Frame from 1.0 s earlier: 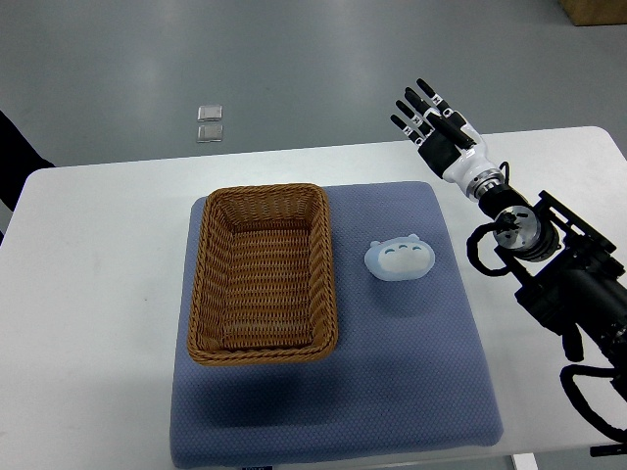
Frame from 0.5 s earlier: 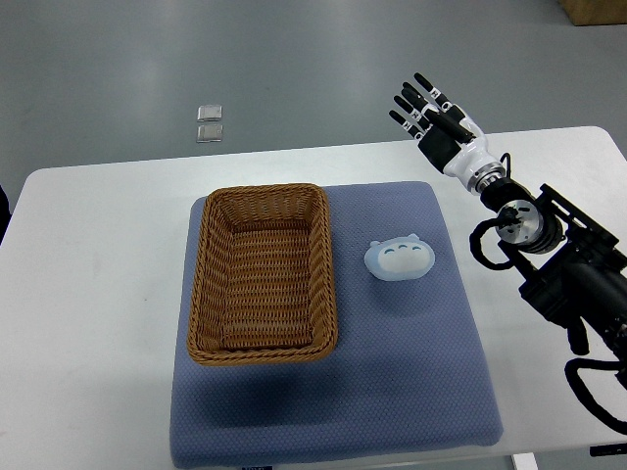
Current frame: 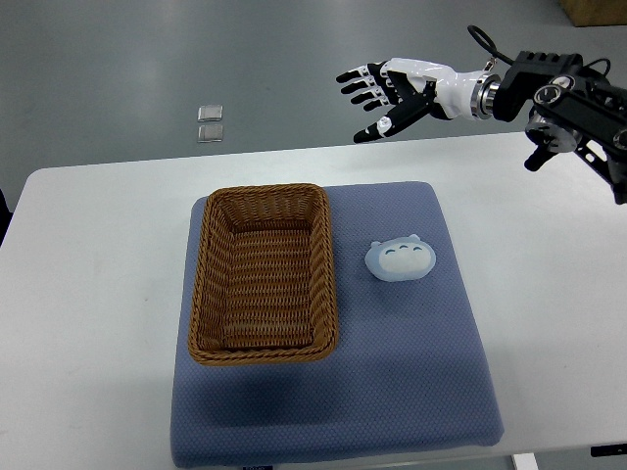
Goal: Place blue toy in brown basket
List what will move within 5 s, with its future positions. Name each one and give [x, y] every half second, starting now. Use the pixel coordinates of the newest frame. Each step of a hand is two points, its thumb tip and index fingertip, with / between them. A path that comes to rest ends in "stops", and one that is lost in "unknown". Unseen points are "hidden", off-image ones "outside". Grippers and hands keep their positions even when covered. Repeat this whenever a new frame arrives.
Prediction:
light blue plush toy: [400, 258] [400, 258] [400, 258] [402, 253] [409, 241] [394, 187] [316, 166] [240, 216] [268, 238] [273, 253] [264, 263]
black and white robot hand: [357, 138]/[338, 79] [377, 189]/[350, 136] [398, 240]/[363, 193] [411, 264]/[375, 224] [413, 249]/[388, 216] [394, 194]/[376, 162] [317, 172]/[295, 137] [241, 221]/[219, 190] [268, 245]/[250, 214] [277, 263]/[254, 230] [283, 247]/[258, 208]

